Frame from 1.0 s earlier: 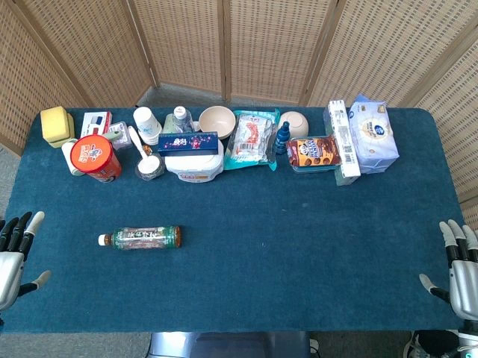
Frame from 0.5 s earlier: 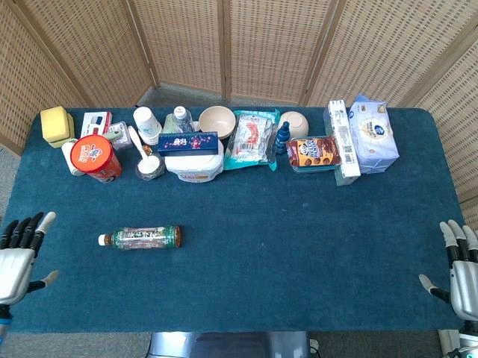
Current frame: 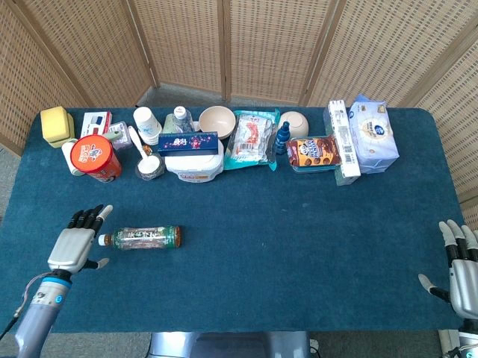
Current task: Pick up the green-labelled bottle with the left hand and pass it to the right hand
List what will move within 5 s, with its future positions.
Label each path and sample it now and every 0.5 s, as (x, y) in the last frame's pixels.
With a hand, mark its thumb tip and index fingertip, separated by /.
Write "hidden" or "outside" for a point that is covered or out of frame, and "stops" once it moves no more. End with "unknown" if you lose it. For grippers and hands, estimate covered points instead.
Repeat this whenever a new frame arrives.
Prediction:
green-labelled tea bottle: (141, 238) (141, 238) (141, 239) (142, 237) (147, 232) (172, 229) (211, 237) (231, 239) (246, 241) (249, 242) (252, 243)
left robot hand: (108, 260)/(111, 207) (121, 256)/(127, 204) (125, 255)/(131, 226) (128, 252)/(131, 222) (132, 247)/(137, 218) (154, 244)/(163, 213) (194, 251)/(204, 220) (213, 252)/(222, 221) (227, 254)/(237, 223) (231, 256)/(240, 223) (236, 259)/(243, 227)
right robot hand: (420, 275)/(441, 223) (421, 274)/(443, 222) (423, 274)/(445, 222) (420, 275)/(441, 223) (408, 278)/(425, 225) (377, 277)/(384, 223) (345, 274)/(342, 220) (328, 279)/(319, 225) (317, 279)/(307, 226) (313, 275)/(306, 222) (300, 274)/(295, 220)

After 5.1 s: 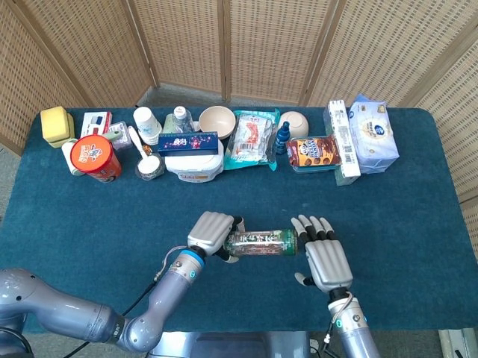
green-labelled tea bottle: (253, 243) (257, 245) (259, 247) (264, 248) (267, 250) (268, 250) (272, 248) (282, 242) (289, 230) (288, 222) (288, 217)
left robot hand: (238, 260)/(243, 227) (243, 262)/(247, 230) (245, 264)/(249, 232) (248, 265)/(253, 233) (252, 267)/(258, 234) (253, 267)/(261, 234) (246, 268)/(261, 213) (210, 248)/(226, 188) (143, 239)/(147, 176) (81, 253)/(76, 191) (59, 267)/(48, 205)
right robot hand: (297, 274)/(293, 219) (287, 271)/(283, 217) (287, 264)/(282, 213) (288, 260)/(282, 217) (289, 261)/(283, 227) (289, 261)/(285, 232) (293, 260)/(288, 230) (301, 256)/(298, 227) (306, 246)/(306, 217) (295, 238)/(300, 209) (285, 234)/(294, 204)

